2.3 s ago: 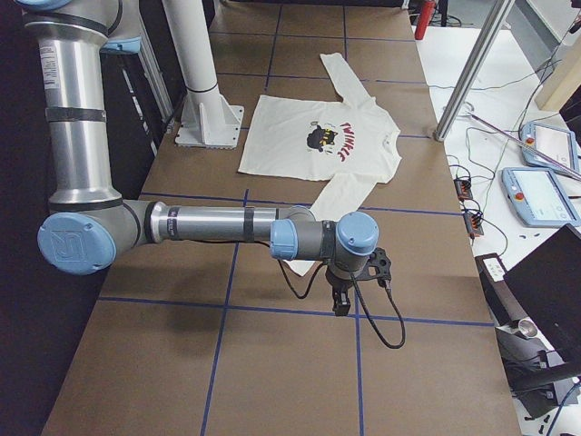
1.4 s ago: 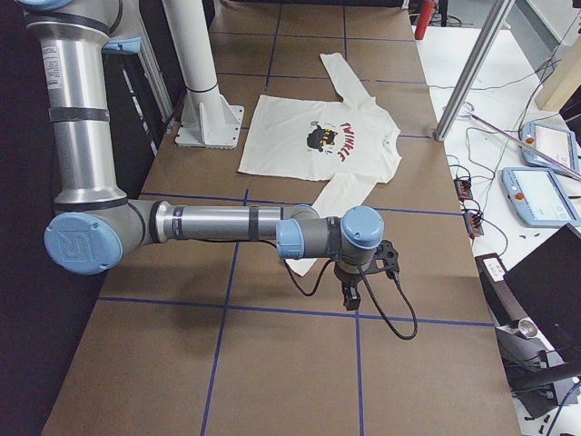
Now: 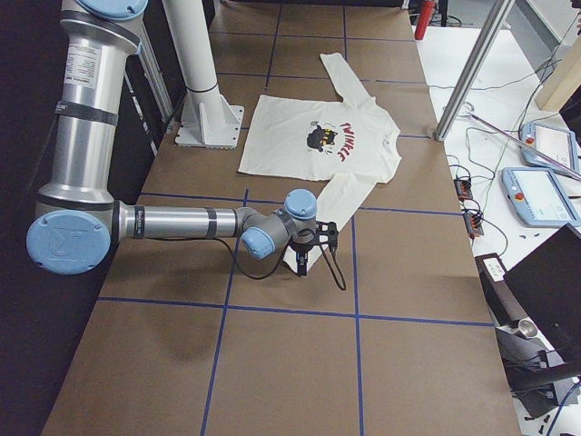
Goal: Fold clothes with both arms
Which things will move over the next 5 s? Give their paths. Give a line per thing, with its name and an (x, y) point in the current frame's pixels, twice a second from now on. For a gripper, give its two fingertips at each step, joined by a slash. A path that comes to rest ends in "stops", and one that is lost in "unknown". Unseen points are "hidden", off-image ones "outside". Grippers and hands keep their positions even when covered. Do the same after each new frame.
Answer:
robot's right gripper: (303, 247)/(303, 272) (298, 249)/(299, 273) (294, 251)/(294, 275) (291, 255)/(292, 277) (290, 258)/(291, 271) (293, 255)/(293, 256) (308, 225)/(308, 225) (343, 158)/(343, 159) (350, 95)/(350, 96) (326, 84)/(326, 84) (320, 86)/(320, 87)

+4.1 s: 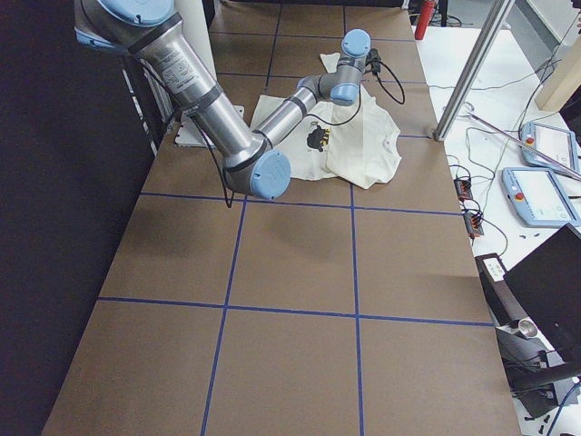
robot's left gripper: outside outside outside outside outside outside (341, 2)/(341, 10) (336, 24)/(338, 31) (330, 40)/(334, 47) (331, 45)/(334, 53) (332, 49)/(335, 57)
robot's right gripper: (343, 86)/(343, 86) (323, 85)/(323, 86) (320, 85)/(320, 85) (316, 82)/(316, 83) (305, 73)/(308, 85) (310, 77)/(314, 94) (333, 98)/(335, 115) (349, 134)/(352, 152) (357, 158)/(362, 178) (356, 164)/(361, 185) (356, 164)/(361, 184)

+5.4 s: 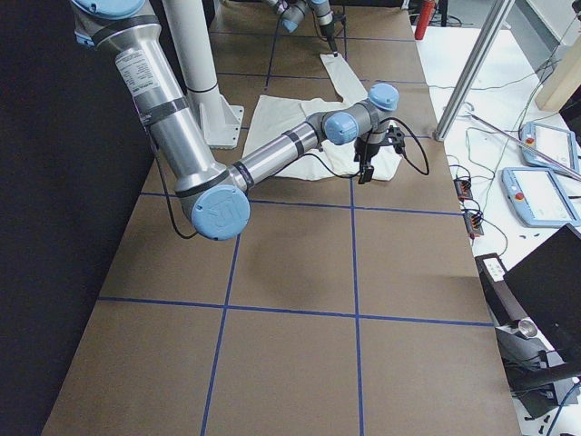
robot's left gripper: (332, 50)/(335, 57) (331, 50)/(334, 57) (330, 52)/(332, 59) (330, 54)/(332, 60) (331, 55)/(332, 59) (332, 57)/(332, 57) (338, 56)/(338, 56) (347, 67)/(347, 67) (343, 74)/(343, 74) (323, 96)/(323, 97) (322, 122)/(322, 122)
robot's right gripper: (356, 162)/(361, 183) (356, 162)/(361, 182) (356, 161)/(361, 182) (356, 161)/(361, 182) (356, 162)/(361, 182) (356, 162)/(361, 182) (355, 167)/(360, 188) (348, 186)/(351, 208) (342, 202)/(345, 224) stops

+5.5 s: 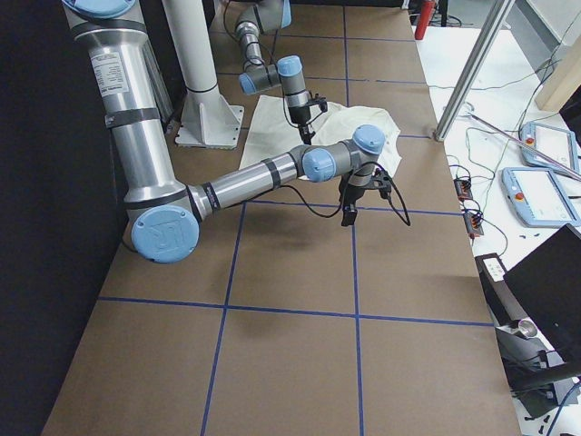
robot's left gripper: (308, 151)/(309, 155) (306, 140)/(308, 148) (313, 109)/(313, 117) (309, 83)/(308, 93) (302, 69)/(300, 78) (302, 68)/(299, 78) (302, 68)/(299, 78) (302, 68)/(299, 78) (302, 68)/(299, 78) (301, 70)/(299, 79) (282, 80)/(285, 90)
robot's right gripper: (342, 202)/(344, 224) (342, 194)/(345, 217) (327, 165)/(327, 186) (296, 152)/(293, 171) (262, 152)/(256, 169) (252, 159)/(246, 176) (250, 161)/(244, 178) (248, 163)/(243, 178) (244, 169)/(243, 171) (245, 167)/(244, 168) (248, 161)/(247, 161)

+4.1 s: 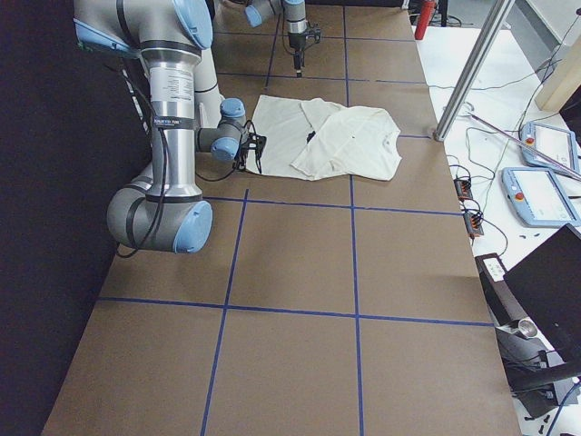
robot's left gripper: (302, 68)/(299, 78) (298, 72)/(297, 81) (277, 83)/(280, 93) (269, 89)/(271, 97) (266, 93)/(268, 101) stops
robot's right gripper: (244, 168)/(243, 171) (245, 165)/(245, 166) (248, 160)/(248, 160) stops

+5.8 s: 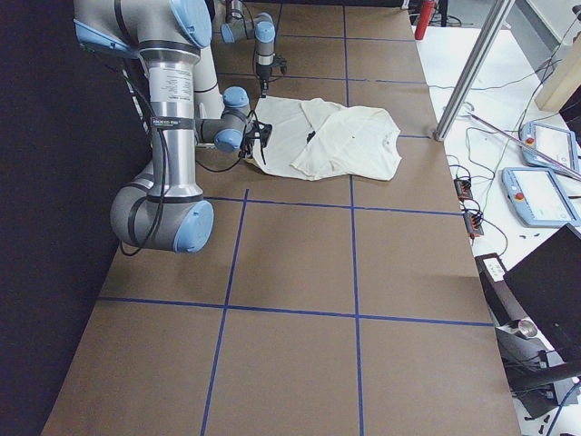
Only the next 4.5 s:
white long-sleeved shirt: (323, 139) (319, 136) (316, 133) (315, 132) (313, 131) (312, 131) (317, 130) (321, 129) (326, 129) (330, 130)
robot's left gripper: (263, 97)/(263, 98) (262, 93)/(262, 93) (249, 81)/(249, 81) (235, 73)/(235, 73) (237, 72)/(237, 72) (262, 66)/(262, 66) (280, 63)/(280, 63) (295, 64)/(295, 64) (324, 69)/(325, 69) (338, 78)/(338, 79)
robot's right gripper: (251, 157)/(251, 157) (250, 155)/(250, 156) (243, 140)/(243, 141) (231, 133)/(230, 133) (234, 133)/(234, 134) (262, 134)/(262, 134) (294, 136)/(294, 137) (313, 140)/(312, 140) (334, 143)/(333, 143) (349, 155)/(348, 156)

